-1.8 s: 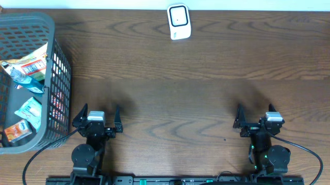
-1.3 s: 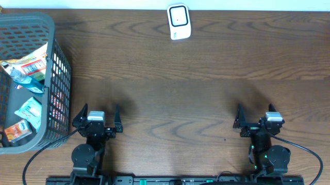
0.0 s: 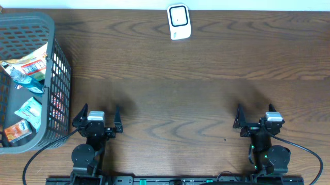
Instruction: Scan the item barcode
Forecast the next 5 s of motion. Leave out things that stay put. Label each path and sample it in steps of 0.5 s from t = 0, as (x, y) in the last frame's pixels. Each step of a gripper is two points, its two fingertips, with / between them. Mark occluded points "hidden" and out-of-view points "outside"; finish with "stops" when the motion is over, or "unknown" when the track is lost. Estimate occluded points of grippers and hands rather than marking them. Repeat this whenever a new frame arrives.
robot's left gripper: (87, 105)/(116, 106) (87, 105)/(116, 106) (87, 105)/(116, 106) (87, 105)/(116, 106) (87, 105)/(116, 106) (101, 103)/(127, 108) (89, 87)/(121, 93) (91, 79)/(122, 80) (18, 53)/(55, 32) outside outside/(5, 50)

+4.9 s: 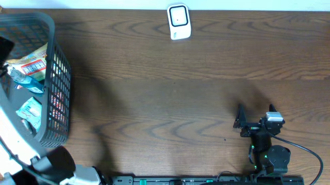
teal mouthwash bottle: (28, 82) (28, 82) (29, 83) (31, 82) (30, 82) (5, 60) (85, 47) (137, 67) (168, 79) (168, 81) (168, 82)
robot's left gripper: outside (3, 81)/(21, 58) (11, 87)/(28, 65) (21, 86)/(30, 74) (23, 83)/(28, 77) outside (77, 47)/(85, 41) (152, 63)/(161, 60) (162, 71)/(170, 68) (163, 76)/(170, 73) (163, 76)/(171, 73)

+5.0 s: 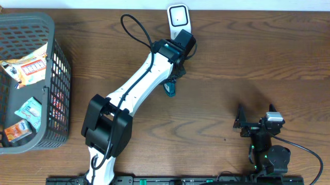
white and yellow snack bag: (29, 66) (29, 66) (29, 66) (29, 66) (29, 66) (29, 66) (29, 66) (30, 67) (25, 67) (20, 45) (121, 47)
robot's left gripper: (163, 76)/(171, 73) (155, 79)/(178, 70) (113, 40)/(140, 24) (8, 87)/(23, 54) (2, 94)/(12, 63) (14, 84)/(18, 58) (22, 75)/(23, 51) (36, 78)/(37, 64) (27, 74)/(27, 72) outside (146, 53)/(147, 54)

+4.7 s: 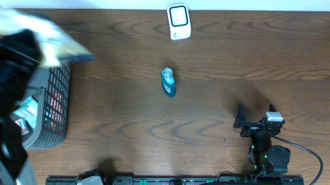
white and yellow snack bag: (44, 39) (172, 53) (198, 67) (213, 80) (213, 90) (213, 96) (217, 97) stops
robot's left gripper: (43, 32)/(44, 31) (179, 56)/(180, 57) (212, 69)/(213, 70) (214, 87)/(215, 87) (210, 87)/(213, 89) (203, 86)/(221, 93) (204, 72)/(225, 83) (174, 48)/(201, 57) (110, 39)/(142, 40) (23, 57)/(53, 37) outside

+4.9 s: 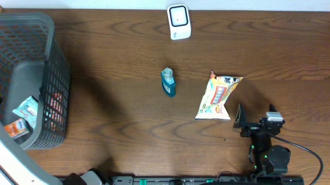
light teal wipes packet: (29, 112) (29, 112) (29, 112) hidden (25, 102) (50, 79) (128, 91) (153, 99) stops
robot's left gripper: outside (15, 129)/(22, 103) (30, 129)/(42, 107) (35, 122)/(41, 112) outside/(4, 91) (63, 83)/(72, 74) (132, 95)/(142, 89) (145, 107)/(163, 99) (117, 77)/(143, 66) (2, 102)/(19, 69) outside/(5, 100)

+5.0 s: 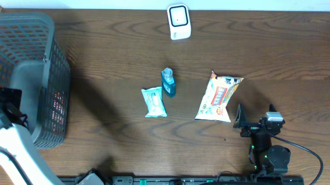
robot's left gripper: outside/(4, 98) (14, 136)/(20, 110) (18, 144)/(24, 121) (23, 142)/(24, 132) (33, 135)/(34, 126) (16, 104)/(16, 94) outside (7, 134)/(8, 106) (14, 148)/(17, 124) (14, 135)/(14, 134) (5, 129)/(5, 128)

